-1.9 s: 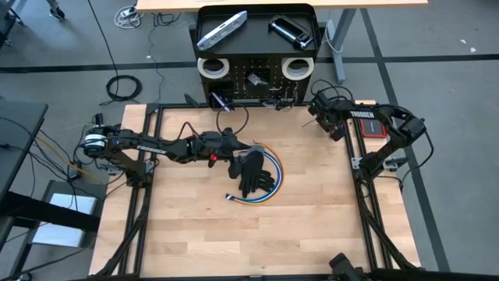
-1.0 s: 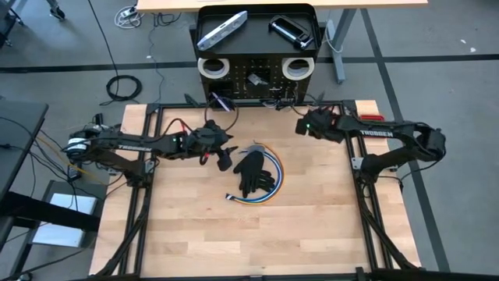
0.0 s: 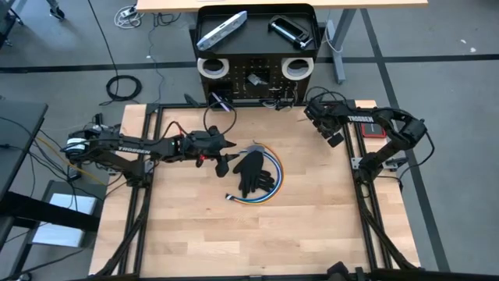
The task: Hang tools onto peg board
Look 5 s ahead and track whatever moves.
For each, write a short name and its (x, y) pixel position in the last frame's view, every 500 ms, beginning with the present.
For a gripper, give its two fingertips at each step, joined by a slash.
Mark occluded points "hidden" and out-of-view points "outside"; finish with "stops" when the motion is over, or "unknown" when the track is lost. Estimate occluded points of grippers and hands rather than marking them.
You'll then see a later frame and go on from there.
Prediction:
red-handled screwdriver: (311, 118) (311, 118) (312, 117) (308, 111) (280, 111) (270, 113) (263, 118) (264, 124) (262, 119) (259, 111) (258, 108)
robot's left gripper: (236, 145)/(239, 155) (237, 145)/(240, 155) (237, 145)/(240, 154) (240, 144)/(243, 153) (257, 139)/(261, 148) (267, 132)/(272, 140) (272, 137)/(274, 142) (271, 137)/(271, 137) (270, 126)/(270, 126) stops
robot's right gripper: (320, 128)/(323, 132) (328, 128)/(330, 133) (327, 133)/(328, 133) (305, 128)/(306, 128) (276, 116)/(276, 116) (267, 120)/(267, 120) (261, 124)/(262, 124) (262, 131)/(262, 131) (268, 142)/(271, 136) (266, 130)/(270, 126) (265, 128)/(266, 128)

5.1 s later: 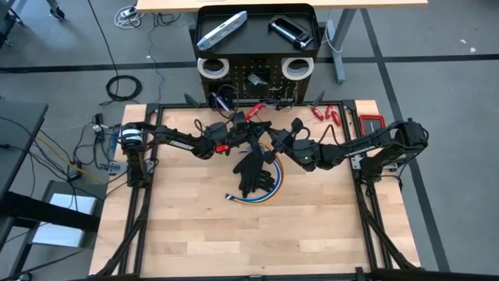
red-handled screwdriver: (258, 108) (257, 108) (257, 108) (264, 103) (263, 99) (271, 90) stops
robot's left gripper: (271, 123)/(271, 123) (271, 124)/(271, 124) (270, 123)/(271, 124) (243, 132)/(246, 136) (238, 141)/(241, 145) (238, 147)/(241, 152) stops
robot's right gripper: (265, 128)/(266, 128) (265, 127)/(266, 126) (265, 127)/(265, 127) (271, 125)/(272, 125) (267, 123)/(267, 123) (268, 111)/(269, 111) (267, 112)/(267, 112) (268, 112)/(268, 112) (265, 113)/(269, 113) (280, 120)/(288, 117) (313, 123)/(321, 126)

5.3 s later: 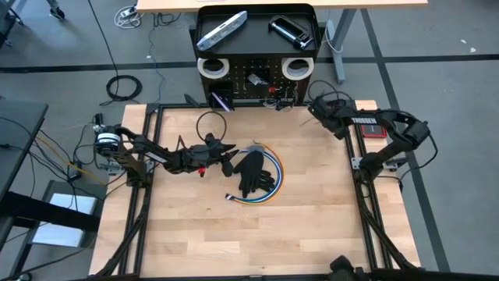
robot's right gripper: (325, 118)/(330, 124) (325, 121)/(329, 125) (309, 120)/(315, 122) (270, 116)/(275, 114) (262, 109)/(266, 108) (265, 104)/(269, 103) (264, 103)/(266, 102) (266, 104)/(266, 104) (270, 104)/(270, 104) stops

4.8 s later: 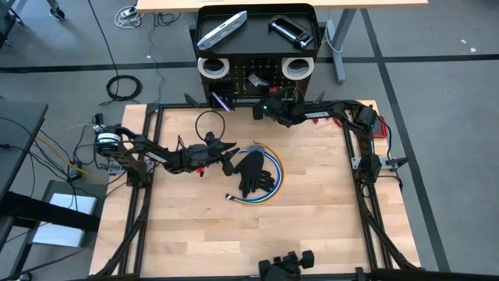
robot's right gripper: (269, 105)/(271, 105) (266, 103)/(272, 102) (267, 105)/(274, 103) (268, 116)/(275, 114) (275, 114)/(283, 112) (268, 104)/(271, 102) (268, 94)/(269, 94) (270, 91)/(271, 90) (272, 95)/(274, 94) (308, 120)/(313, 120) (327, 123)/(331, 126)

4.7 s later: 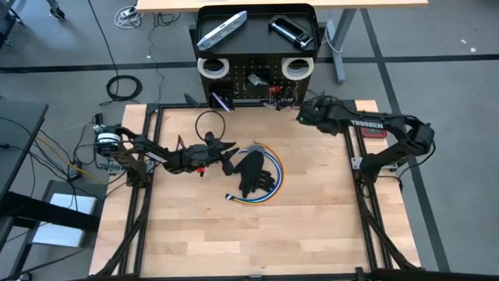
red-handled screwdriver: hidden hidden hidden hidden (291, 120) (273, 140) (281, 152) (289, 158) (288, 158) (285, 158) (280, 141)
robot's left gripper: (236, 144)/(239, 148) (237, 144)/(240, 148) (237, 144)/(240, 148) (237, 144)/(240, 148) (245, 146)/(247, 151) (263, 135)/(265, 146) (269, 137)/(270, 150) (269, 148)/(270, 160) (270, 146)/(272, 157) (272, 149)/(276, 158) (274, 142)/(277, 149)
robot's right gripper: (319, 119)/(324, 120) (325, 122)/(328, 124) (332, 124)/(334, 125) (336, 130)/(336, 130) (302, 123)/(302, 123) (277, 140)/(277, 140) (280, 140)/(280, 140) (296, 161)/(298, 156) (297, 164)/(299, 160) (293, 160)/(293, 160) (285, 144)/(286, 143)

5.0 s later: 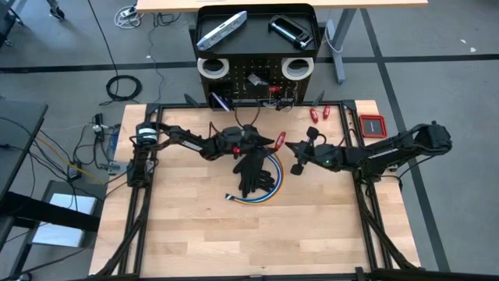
red-handled screwdriver: (280, 141) (279, 136) (278, 130) (277, 126) (275, 123) (273, 122) (273, 120) (274, 111) (271, 99) (275, 94) (274, 91)
purple pen: (221, 101) (221, 101) (221, 101) (221, 101) (221, 101) (221, 101) (221, 101) hidden (212, 108) stops
robot's left gripper: (274, 142)/(277, 149) (280, 140)/(283, 146) (281, 138)/(281, 139) (269, 121)/(270, 123) (270, 123)/(272, 125) (271, 124)/(272, 125) (270, 123)/(272, 125) (246, 115)/(253, 122) (240, 131)/(244, 140) (235, 140)/(239, 149) (233, 142)/(238, 151)
robot's right gripper: (285, 144)/(286, 143) (284, 142)/(284, 142) (284, 140)/(285, 138) (293, 138)/(298, 128) (288, 132)/(291, 127) (287, 130)/(288, 128) (286, 131)/(286, 130) (282, 130)/(282, 130) (272, 122)/(272, 122) (274, 116)/(274, 116) (270, 114)/(270, 114)

